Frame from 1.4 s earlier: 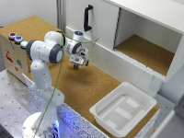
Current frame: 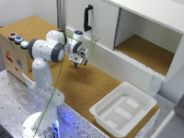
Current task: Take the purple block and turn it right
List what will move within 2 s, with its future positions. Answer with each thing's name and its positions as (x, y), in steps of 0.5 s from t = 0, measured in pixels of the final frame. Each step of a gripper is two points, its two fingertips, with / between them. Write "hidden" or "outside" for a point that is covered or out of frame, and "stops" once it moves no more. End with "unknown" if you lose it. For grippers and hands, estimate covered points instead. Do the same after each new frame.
gripper: (79, 62)/(75, 61) (79, 63)/(77, 61) (77, 66)/(78, 63) (77, 65)/(79, 63) (78, 65)/(82, 61)

